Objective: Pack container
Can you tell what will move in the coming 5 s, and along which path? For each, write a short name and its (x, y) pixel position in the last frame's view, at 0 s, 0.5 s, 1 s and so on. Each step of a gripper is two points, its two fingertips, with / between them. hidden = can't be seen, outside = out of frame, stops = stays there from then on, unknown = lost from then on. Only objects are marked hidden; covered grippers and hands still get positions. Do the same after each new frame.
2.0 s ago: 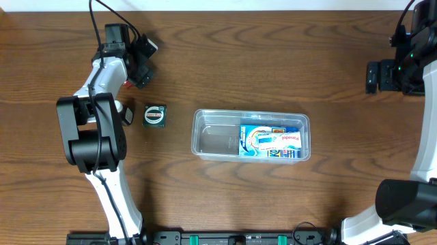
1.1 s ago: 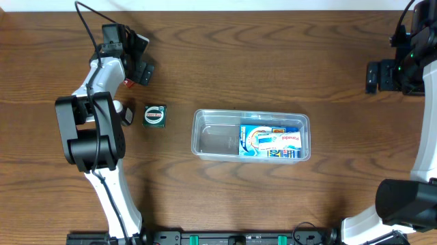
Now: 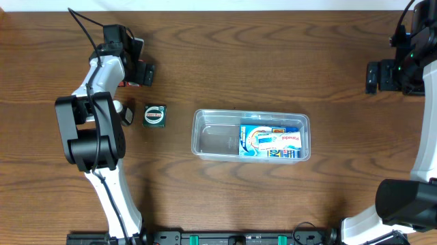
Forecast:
red Panadol box: (131, 73) (131, 73) (130, 72) (129, 67) (148, 86) (205, 115) (225, 133) (229, 137) (228, 138) hidden (229, 142)
robot's left gripper: (120, 69)/(148, 76) (123, 70)/(146, 75) (123, 69)/(143, 73) (114, 61)/(135, 62) (140, 80)/(162, 78) (204, 108)/(227, 112) (219, 133)/(242, 135) (215, 134)/(236, 136) (216, 129)/(238, 130) (222, 141)/(243, 144) (223, 140)/(243, 143)

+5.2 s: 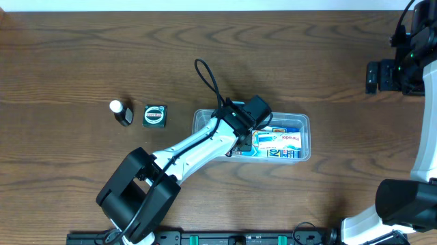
robot's left gripper: (222, 139)/(242, 142) (219, 137)/(238, 139) (216, 136)/(239, 139) (216, 137)/(238, 139) (221, 141)/(243, 144) (216, 135)/(239, 136) (222, 113)/(247, 116) (159, 106)/(185, 105) (143, 109)/(167, 108) (137, 110)/(168, 108) (141, 116)/(171, 116)

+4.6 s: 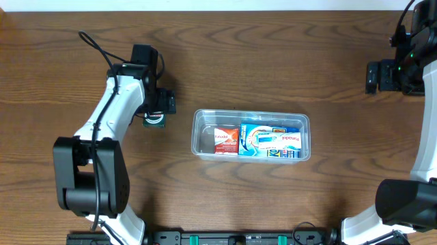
dark green Zam-Buk box: (154, 116) (154, 116) (156, 116) (156, 107) (173, 104) hidden (227, 135) stops
robot's left gripper: (138, 110)/(169, 109) (142, 117)/(172, 116) (148, 117)/(167, 116) (146, 116)/(165, 115) (167, 103)/(187, 103) (209, 123)/(230, 127) (217, 130)/(238, 131) (218, 137)/(238, 137) (217, 140)/(241, 140) (214, 142)/(242, 142) (195, 116)/(232, 117)

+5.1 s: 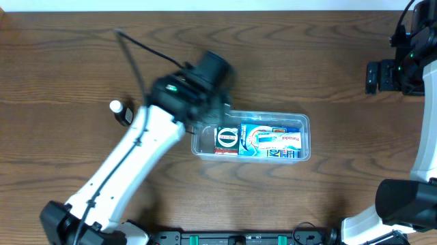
small dark bottle with white cap: (122, 114) (122, 114) (122, 114) (122, 114) (122, 114) (123, 114) (126, 113) (129, 112) (147, 105) (180, 108) hidden
robot's left gripper: (182, 111)/(219, 111) (111, 87)/(148, 85) (108, 96)/(141, 94) (107, 102)/(138, 99) (110, 108)/(136, 104) (114, 113)/(136, 110) (121, 111)/(130, 110) (123, 113)/(132, 112) (142, 102)/(150, 100) (176, 103)/(185, 102) (195, 116)/(205, 117)

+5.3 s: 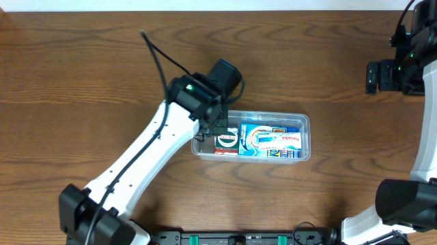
robot's left gripper: (204, 126)/(214, 126) (205, 128)/(214, 128) (205, 133)/(213, 132) (201, 134)/(216, 133) (200, 136)/(215, 134) (184, 122)/(222, 120) (137, 164)/(181, 164) (118, 167)/(155, 156) (124, 149)/(154, 141) (121, 140)/(152, 135) (119, 139)/(154, 136)

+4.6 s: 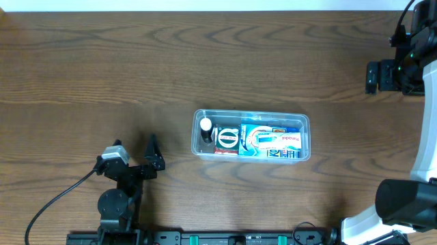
robot's right gripper: (370, 87)/(413, 90) (370, 87)/(413, 90) (370, 87)/(413, 90) (358, 87)/(408, 83) (380, 145)/outside (353, 139)/(406, 133) (324, 132)/(366, 123) (322, 132)/(360, 131) (318, 137)/(354, 136) stops

